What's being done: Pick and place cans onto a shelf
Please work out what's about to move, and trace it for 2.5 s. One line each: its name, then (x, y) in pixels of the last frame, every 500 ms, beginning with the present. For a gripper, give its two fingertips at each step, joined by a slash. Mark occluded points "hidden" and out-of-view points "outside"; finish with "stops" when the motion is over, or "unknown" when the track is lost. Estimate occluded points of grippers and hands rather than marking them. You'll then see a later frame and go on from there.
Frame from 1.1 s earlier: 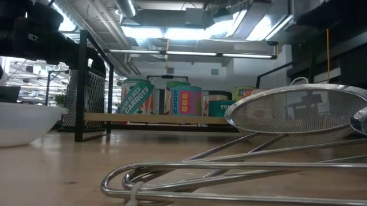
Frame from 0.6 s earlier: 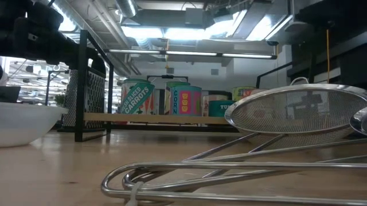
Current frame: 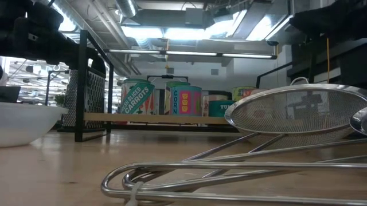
robot's right gripper: (295, 17)/(290, 22) (297, 24)/(291, 28) (294, 36)/(288, 40) (291, 50)/(286, 53) stops

